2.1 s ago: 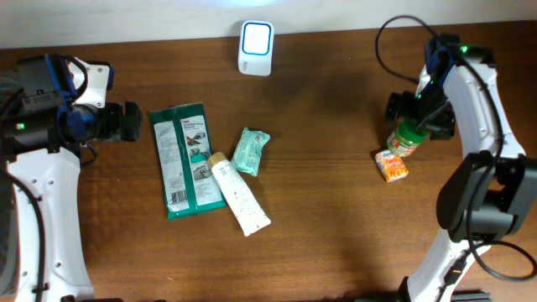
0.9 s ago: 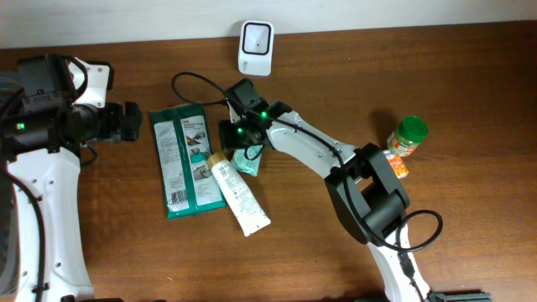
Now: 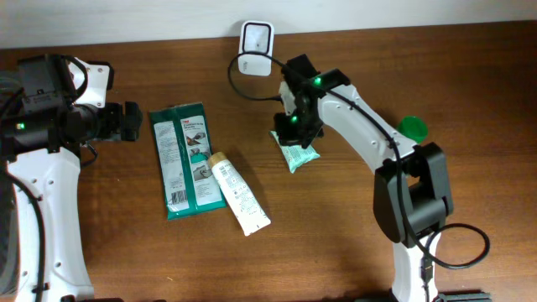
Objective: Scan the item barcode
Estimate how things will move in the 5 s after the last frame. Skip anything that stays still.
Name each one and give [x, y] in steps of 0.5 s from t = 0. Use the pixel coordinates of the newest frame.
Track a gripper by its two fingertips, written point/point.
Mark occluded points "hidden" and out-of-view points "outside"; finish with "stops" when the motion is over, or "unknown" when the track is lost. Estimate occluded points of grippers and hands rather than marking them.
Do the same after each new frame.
small teal wipes packet: [294, 148] hidden hidden [298, 139] [298, 133] [297, 127] [294, 129] [289, 137] [279, 87] hidden hidden
robot's right gripper: [282, 144]/[283, 144] [288, 172]/[289, 172] [306, 146]/[322, 145] [304, 130]/[324, 130] [302, 139]/[304, 139] [307, 128]/[307, 128] [312, 125]/[313, 125] [298, 137]/[298, 137] [294, 81]/[295, 81] [266, 11]/[266, 10] [266, 14]/[266, 13]

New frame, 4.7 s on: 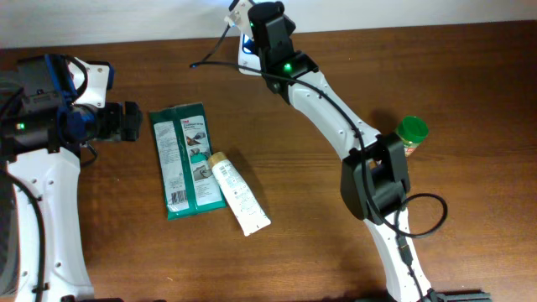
small teal wipes packet: hidden hidden hidden hidden [317, 62] [379, 127] [391, 133] hidden [377, 127] stops
white tube with gold cap: [239, 194] [239, 194] [239, 194] [239, 194] [239, 194] [239, 194] [239, 194] [239, 194] [239, 194] [242, 193] [272, 181]
jar with green lid: [407, 137] [407, 137] [407, 137] [407, 137] hidden [408, 138] [415, 141] stops
robot's right gripper: [264, 16]/[264, 15] [265, 13]/[266, 13] [276, 12]/[276, 12] [272, 26]/[272, 25] [381, 68]/[381, 68] [386, 120]/[387, 121] [393, 128]/[406, 129] [330, 119]/[343, 119] [242, 176]/[246, 174] [207, 194]/[213, 191] [245, 178]/[251, 174]

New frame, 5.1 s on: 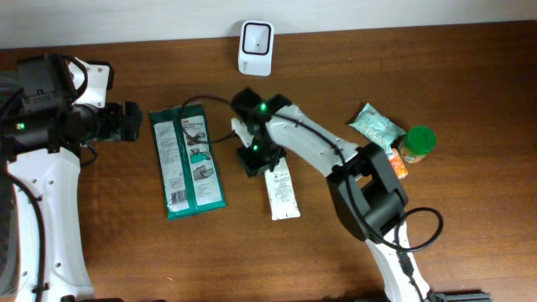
white tube with gold cap: [279, 178] [279, 178] [279, 178] [279, 178] [274, 181] [275, 181] [276, 181] [274, 180] [274, 172] [274, 157] [274, 141]
robot's right gripper: [249, 175]/[256, 171] [268, 163]/[276, 160] [254, 201]/[262, 196] [267, 208]/[277, 202] [259, 200]/[263, 197] [273, 150]/[283, 144] [284, 191]/[299, 182] [285, 193]/[285, 193] [276, 171]/[276, 171] [278, 165]/[278, 165] [287, 163]/[287, 163]

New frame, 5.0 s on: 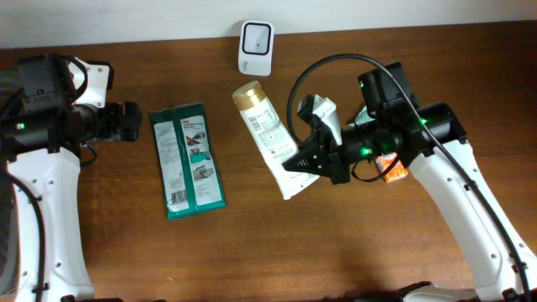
small teal wipes packet: [377, 127] [377, 127] [377, 127] [377, 127] [377, 127] [377, 127] [378, 127] [384, 126] [389, 126] stops
white tube with gold cap: [274, 141] [294, 120] [272, 44] [276, 43] [278, 43] [283, 45] [322, 51] [349, 104] [376, 157] stops
small orange packet: [391, 165] [391, 165] [391, 165] [391, 165] [391, 165] [391, 165] [392, 165] [396, 164] [399, 164] stops
robot's right gripper: [287, 163]/[287, 163] [298, 142]/[298, 142] [275, 64]/[276, 63] [287, 51]/[287, 51] [289, 54]/[290, 54] [283, 64]/[284, 64] [349, 67]/[349, 67] [364, 144]/[364, 144] [377, 161]/[394, 162] [300, 121]/[327, 117] [201, 140]/[208, 138]

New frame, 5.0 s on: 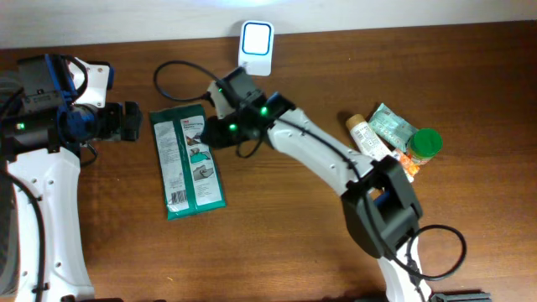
green 3M gloves package: [187, 161] [187, 161] [236, 158] [241, 158] [243, 158] [245, 156] [245, 156] [245, 156] [245, 156] [245, 157] [241, 159]
robot's left gripper: [89, 114]/[138, 116] [89, 114]/[138, 116] [89, 114]/[138, 116] [89, 114]/[138, 116] [89, 114]/[138, 116] [89, 114]/[138, 116] [89, 114]/[138, 116] [89, 114]/[138, 116] [89, 114]/[138, 116] [130, 109]/[155, 108] [190, 152]/[193, 151]
robot's right gripper: [201, 140]/[208, 138] [195, 176]/[198, 175] [243, 171]/[253, 170] [259, 153]/[279, 140] [252, 165]/[268, 149] [261, 153]/[262, 153] [262, 154]/[263, 154] [262, 153]/[263, 153] [263, 153]/[263, 153] [262, 154]/[263, 154] [259, 156]/[260, 156]

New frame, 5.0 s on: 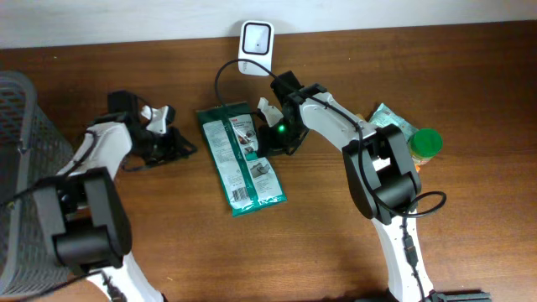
green 3M gloves package: [241, 159] [238, 161] [239, 163] [245, 162] [254, 153] [279, 111] [292, 99] [296, 107] [301, 94] [312, 74] hidden
robot's left gripper: [190, 152]/[193, 151] [207, 154]/[207, 154] [213, 152]/[213, 152] [212, 153]/[212, 153] [138, 113]/[145, 112] [89, 123]/[130, 110] stops
robot's right gripper: [259, 156]/[260, 156] [256, 158]/[260, 158] [248, 162]/[251, 162] [239, 164]/[239, 164] [256, 154]/[256, 154] [284, 112]/[284, 112] [303, 116]/[303, 116] [304, 121]/[304, 121] [308, 110]/[308, 110] [307, 67]/[308, 67] outside

